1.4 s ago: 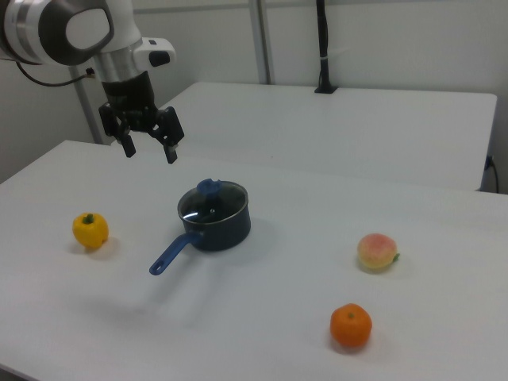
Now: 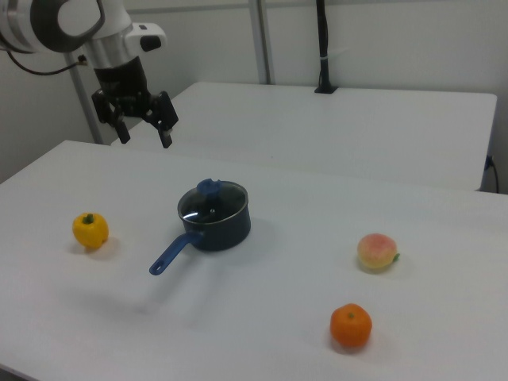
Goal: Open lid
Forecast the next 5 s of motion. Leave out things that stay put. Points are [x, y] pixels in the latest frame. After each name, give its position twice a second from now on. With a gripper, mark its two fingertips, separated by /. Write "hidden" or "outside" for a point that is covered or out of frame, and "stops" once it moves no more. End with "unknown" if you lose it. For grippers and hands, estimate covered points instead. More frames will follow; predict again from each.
glass lid with blue knob: [213, 202] [213, 202] [213, 202] [213, 202] [213, 202] [212, 202] [208, 202] [206, 198] [199, 186] [179, 189] [150, 225]
gripper: [168, 145]/[130, 142] [191, 144]/[154, 142] [215, 154]/[180, 152] [224, 170]/[190, 168] [226, 181]/[194, 179] [226, 186]/[194, 185] [224, 195]/[200, 195] [221, 195]/[200, 195] [217, 177]/[196, 177] [199, 172]/[176, 173] [169, 216]/[141, 216]

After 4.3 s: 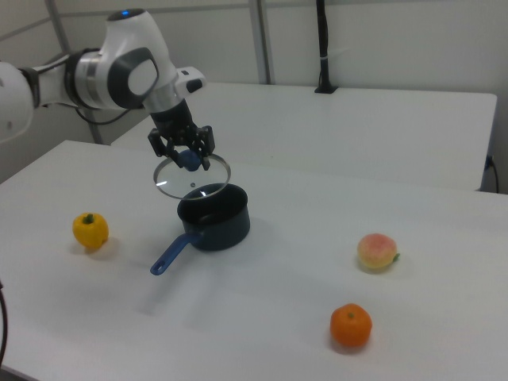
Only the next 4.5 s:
glass lid with blue knob: [192, 175] [161, 210] [150, 249] [149, 289] [150, 320] [157, 318] [164, 319] [169, 322] stops
gripper: [207, 168]/[185, 169] [184, 197]/[158, 197] [156, 247]/[127, 246] [157, 301]/[128, 301] [173, 309]/[146, 311] [179, 307]/[153, 309] [182, 308]/[150, 310] [182, 306]/[142, 308] [153, 267]/[110, 267] [124, 174]/[79, 170]

